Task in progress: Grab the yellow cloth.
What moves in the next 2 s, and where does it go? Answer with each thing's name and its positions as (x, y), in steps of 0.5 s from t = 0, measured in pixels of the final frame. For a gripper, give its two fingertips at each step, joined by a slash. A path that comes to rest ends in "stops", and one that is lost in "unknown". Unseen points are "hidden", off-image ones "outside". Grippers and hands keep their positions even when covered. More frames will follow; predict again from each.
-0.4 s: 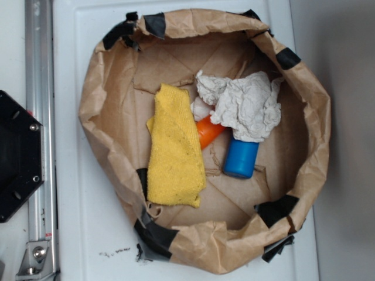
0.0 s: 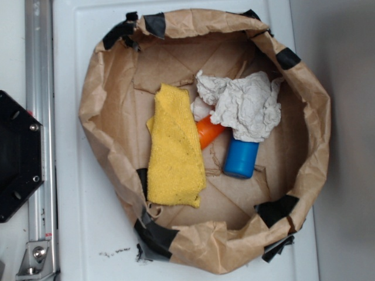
blue plastic bottle: (245, 136) (245, 136) (245, 136) (254, 146) (260, 153)
yellow cloth: (175, 150) (175, 150) (175, 150) (170, 153) (168, 155)
black robot gripper: outside (193, 82)/(187, 139) (224, 94)/(217, 146) (205, 110)/(198, 157) (193, 120)/(187, 164)

